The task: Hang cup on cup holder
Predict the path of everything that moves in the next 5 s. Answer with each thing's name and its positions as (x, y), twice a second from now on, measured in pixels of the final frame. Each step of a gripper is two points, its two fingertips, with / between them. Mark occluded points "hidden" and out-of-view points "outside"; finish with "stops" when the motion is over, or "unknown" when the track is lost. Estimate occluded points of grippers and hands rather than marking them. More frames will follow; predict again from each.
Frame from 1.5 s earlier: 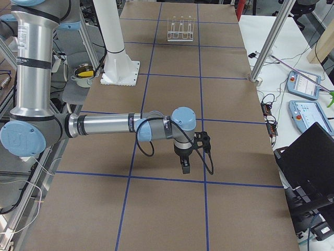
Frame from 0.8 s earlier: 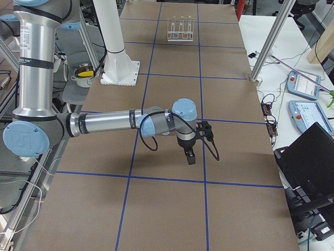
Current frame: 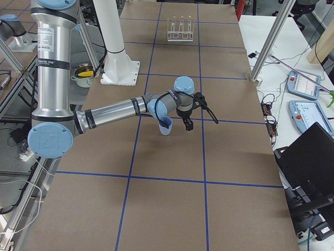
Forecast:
light blue cup: (165, 126) (165, 126) (164, 126) (164, 127) (174, 114) (185, 102) (193, 78) (198, 61) hidden (174, 31) (167, 25)
robot's left gripper: outside outside outside outside outside outside outside outside (194, 4)/(191, 1) (184, 8)/(183, 0) (174, 12)/(176, 1)
robot's right gripper: (181, 116)/(188, 129) (171, 119)/(178, 131) (165, 124)/(171, 134) (166, 128)/(167, 129) (170, 124)/(171, 124) (185, 109)/(185, 110) (196, 80)/(197, 81) (194, 58)/(194, 59) (185, 45)/(185, 46) (173, 37)/(173, 38) (167, 33)/(167, 33)

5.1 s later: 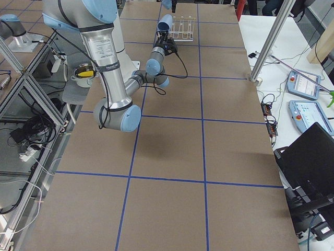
light blue cup: (165, 23) (165, 20) (164, 18) (163, 15) (162, 15) (161, 15) (164, 14) (167, 12) (170, 10) (178, 7) (186, 4)
robot's left gripper: (173, 13)/(174, 2) (168, 15)/(170, 4) (166, 16)/(168, 4) (164, 16)/(166, 5) (164, 17)/(166, 6) (164, 16)/(166, 7) (164, 16)/(165, 8) (164, 15)/(165, 6) (172, 10)/(173, 2) (181, 3)/outside outside
robot's right gripper: (166, 31)/(167, 31) (165, 25)/(165, 26) (164, 25)/(165, 25) (164, 24)/(165, 24) (163, 24)/(164, 24) (163, 24)/(163, 24) (162, 22)/(163, 23) (160, 20)/(164, 29) (164, 37)/(169, 50) (179, 59)/(183, 73) (195, 84)/(197, 99)

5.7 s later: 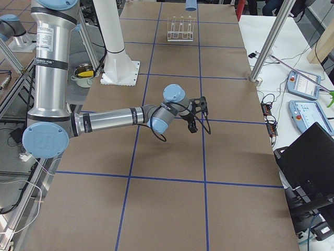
light blue cup: (191, 4) (196, 4) (196, 5) (189, 7) (186, 12) (188, 15) (189, 19) (191, 22) (191, 26) (191, 29) (192, 30)
robot's left gripper: outside outside outside/(195, 1) outside/(188, 2) (188, 6)/(186, 9) (193, 7)/(192, 11) (193, 12)/(192, 16) (192, 16)/(191, 21) (192, 20)/(190, 24) (193, 24)/(192, 29) (194, 24)/(192, 30)
robot's right gripper: (194, 115)/(196, 129) (191, 120)/(194, 135) (186, 127)/(187, 143) (178, 145)/(182, 161) (178, 149)/(183, 164) stops

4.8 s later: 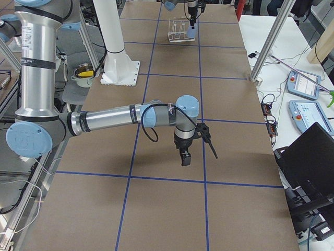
robot's left gripper: (194, 25)/(192, 30) (193, 21)/(191, 27) (195, 8)/(192, 14) outside/(192, 1) outside outside stops

